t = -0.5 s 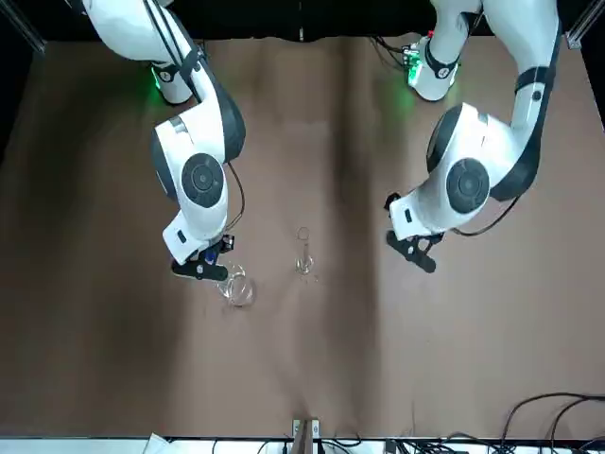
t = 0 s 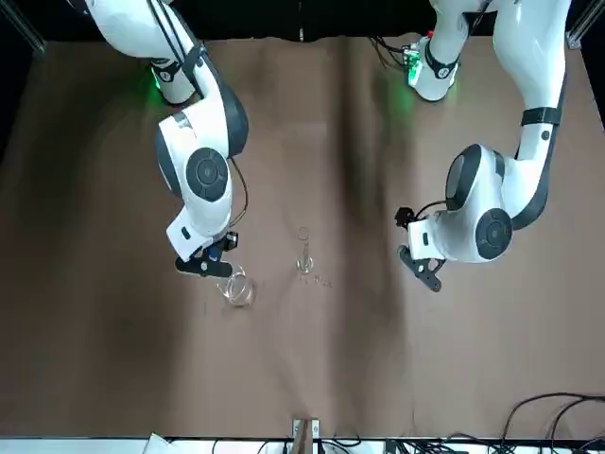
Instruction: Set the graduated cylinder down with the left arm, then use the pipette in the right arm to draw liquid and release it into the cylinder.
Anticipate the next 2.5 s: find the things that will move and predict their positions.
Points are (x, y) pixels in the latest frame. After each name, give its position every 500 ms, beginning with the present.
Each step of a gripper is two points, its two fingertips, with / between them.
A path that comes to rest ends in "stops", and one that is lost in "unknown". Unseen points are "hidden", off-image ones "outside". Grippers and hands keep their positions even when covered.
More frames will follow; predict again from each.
glass pipette with blue bulb: (226, 271) (232, 270) (237, 268) (242, 266) stops
left gripper: (197, 266)/(230, 270) (157, 256)/(193, 259) (118, 247)/(157, 248) (75, 234)/(116, 232) (30, 217)/(76, 210) outside
right gripper: (402, 253)/(428, 283) (418, 262)/(443, 290) (435, 271)/(459, 296) (455, 274)/(480, 293) (488, 248)/(523, 249) (511, 214)/(550, 208)

